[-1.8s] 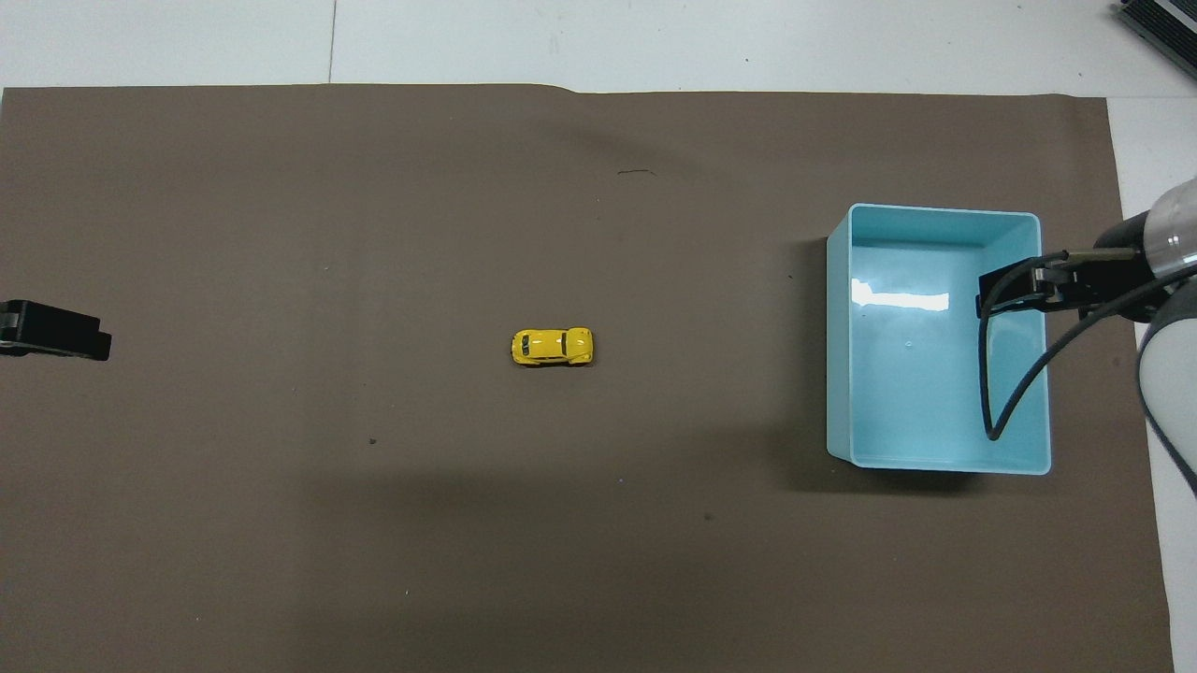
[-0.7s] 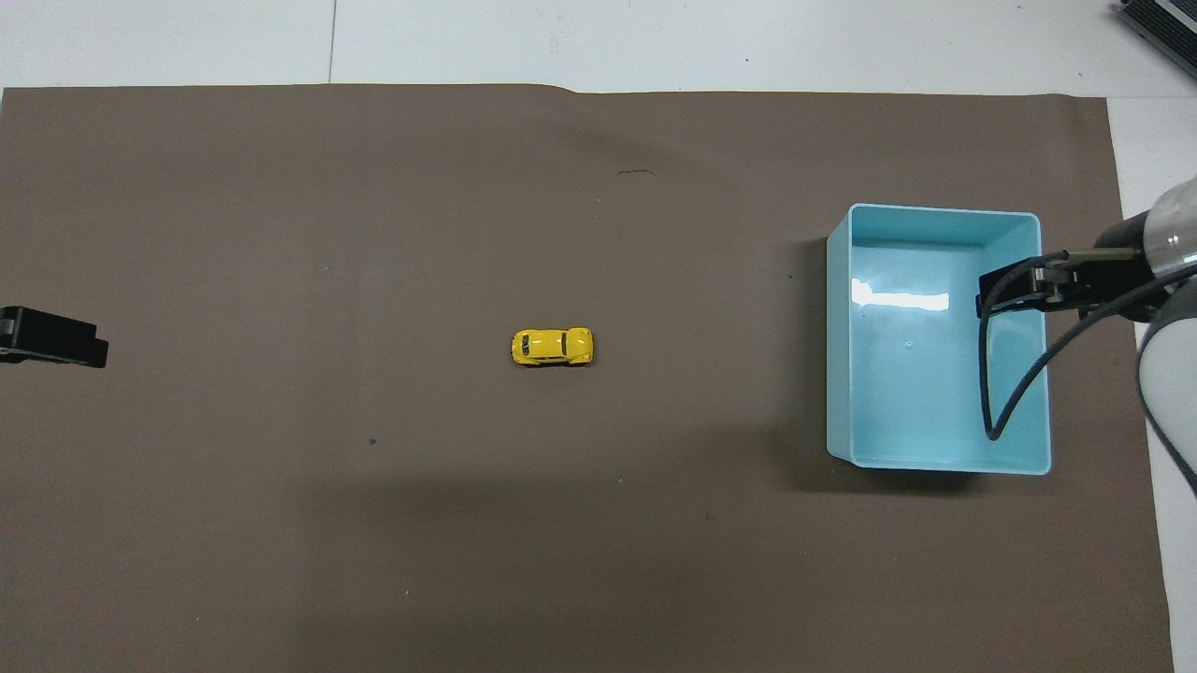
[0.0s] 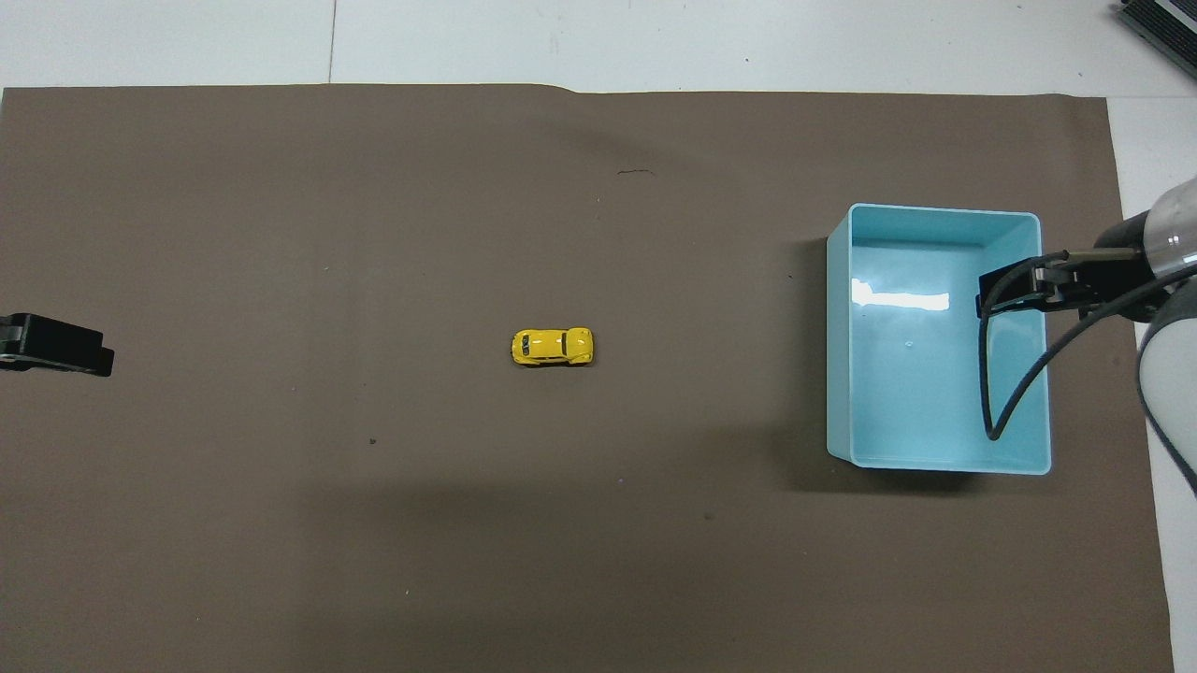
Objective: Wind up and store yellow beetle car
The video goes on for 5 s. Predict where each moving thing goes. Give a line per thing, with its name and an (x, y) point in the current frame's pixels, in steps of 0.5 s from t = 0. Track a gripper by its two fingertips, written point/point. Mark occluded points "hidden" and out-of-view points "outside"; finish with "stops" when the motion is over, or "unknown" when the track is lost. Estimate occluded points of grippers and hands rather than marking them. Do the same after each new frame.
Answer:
robot's left gripper: (98, 361)/outside (97, 357)/outside (113, 343)/(9, 404) (121, 343)/(30, 424) (169, 329)/(113, 427) (312, 320)/(291, 411) (426, 320)/(422, 406) (491, 315)/(496, 389) (523, 300)/(528, 370) (551, 297)/(559, 363) (552, 299)/(559, 364)

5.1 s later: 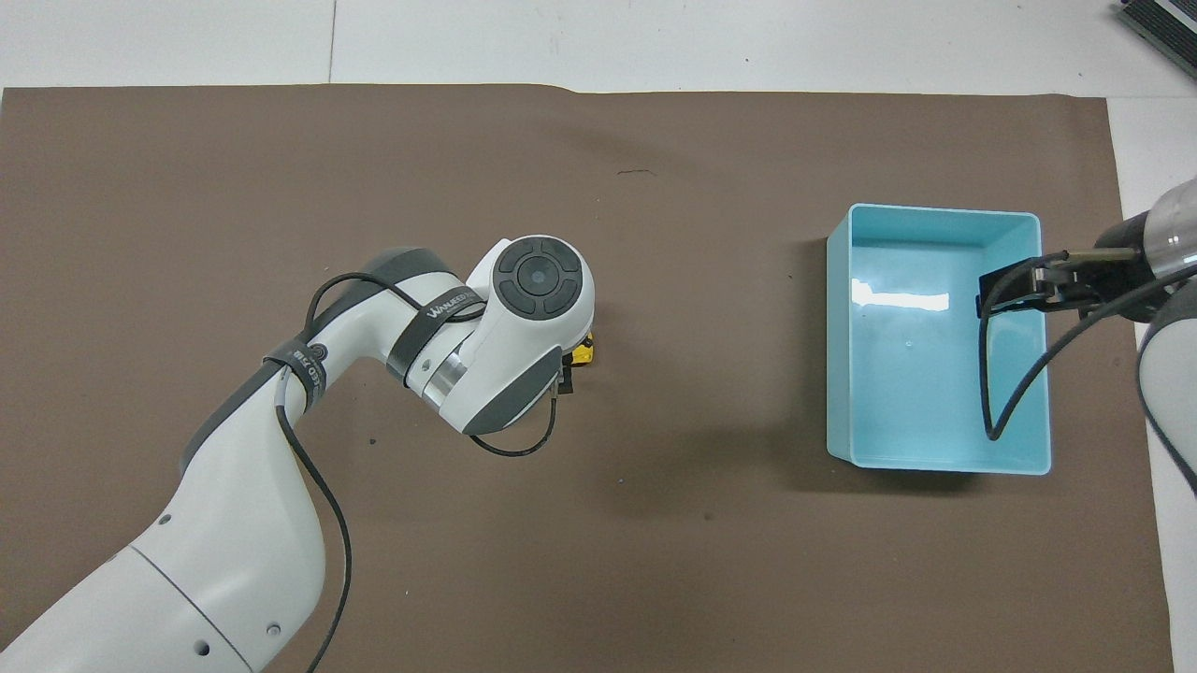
yellow beetle toy car: (554, 346) (554, 346) (554, 344) (532, 343) (485, 340) (447, 338) (447, 337) (577, 336) (782, 333) stops
robot's left gripper: (550, 303)/(557, 368) (545, 311)/(552, 366) (547, 325)/(549, 355) (529, 325)/(531, 355) (473, 323)/(476, 353) (438, 320)/(441, 350) (424, 297)/(430, 349) (419, 272)/(429, 337) (420, 261)/(430, 328) (427, 244)/(427, 313) (435, 233)/(416, 304)

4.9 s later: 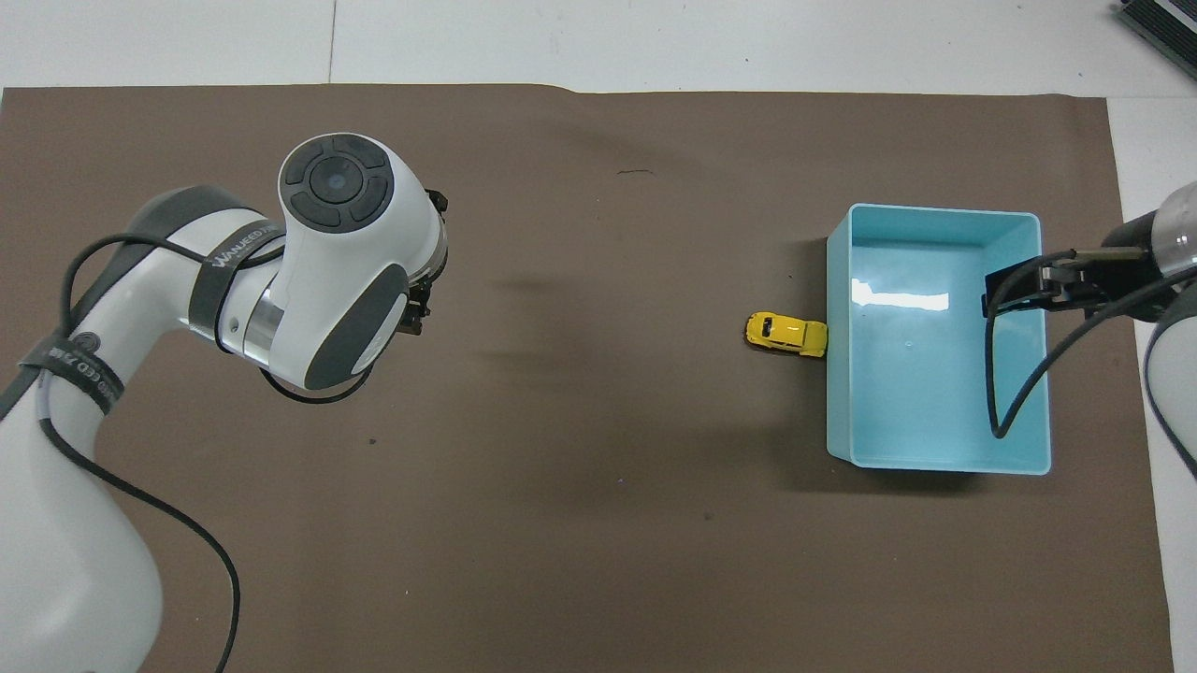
robot's left gripper: (434, 234)/(419, 305) (432, 234)/(390, 297) (408, 228)/(349, 283) (371, 231)/(300, 275) (320, 229)/(242, 265) (264, 244)/(175, 262) (226, 266)/(131, 274) (165, 303)/(60, 302) (109, 331)/outside (99, 320)/outside (108, 318)/outside
robot's right gripper: (1086, 310)/(990, 306) (1081, 316)/(986, 301) (1043, 322)/(957, 273) (1011, 324)/(944, 253) (927, 328)/(893, 243) (858, 319)/(843, 239) (811, 335)/(803, 260) (793, 354)/(787, 285) (787, 370)/(782, 304) (788, 370)/(785, 305) (781, 362)/(780, 312)

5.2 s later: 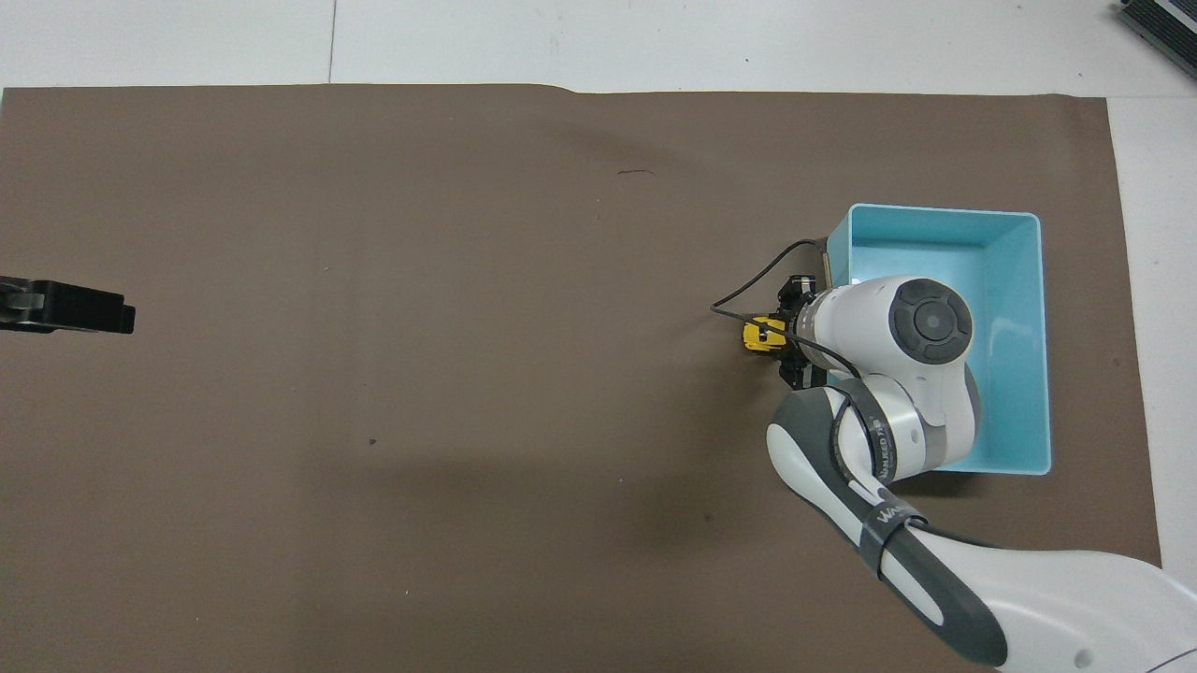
yellow beetle toy car: (784, 336) (782, 322) (759, 322) (778, 325) (840, 321) (899, 327) (950, 335) (966, 336) (954, 348) (941, 361) (932, 371)
robot's right gripper: (776, 351)/(776, 320) (776, 335)/(775, 302) (753, 335)/(746, 301) (784, 341)/(766, 307) (847, 339)/(822, 309) (907, 339)/(876, 316) (961, 351)/(926, 337) (991, 348)/(954, 343) (965, 363)/(931, 360) (943, 376)/(912, 374) (943, 384)/(913, 382)

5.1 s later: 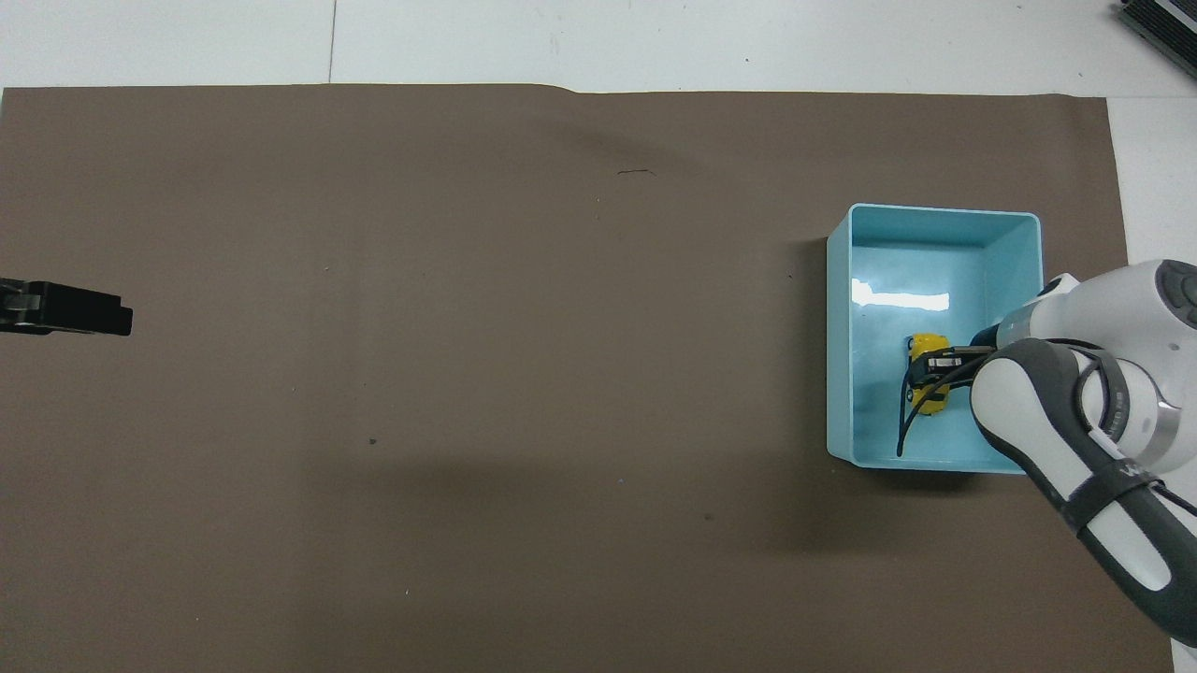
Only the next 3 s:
robot's right gripper: (942, 384)/(912, 382) (940, 382)/(899, 380) (971, 350)/(907, 351) (999, 330)/(924, 327) (1043, 319)/(958, 314) (1096, 327)/(1000, 319) (1144, 330)/(1044, 323)

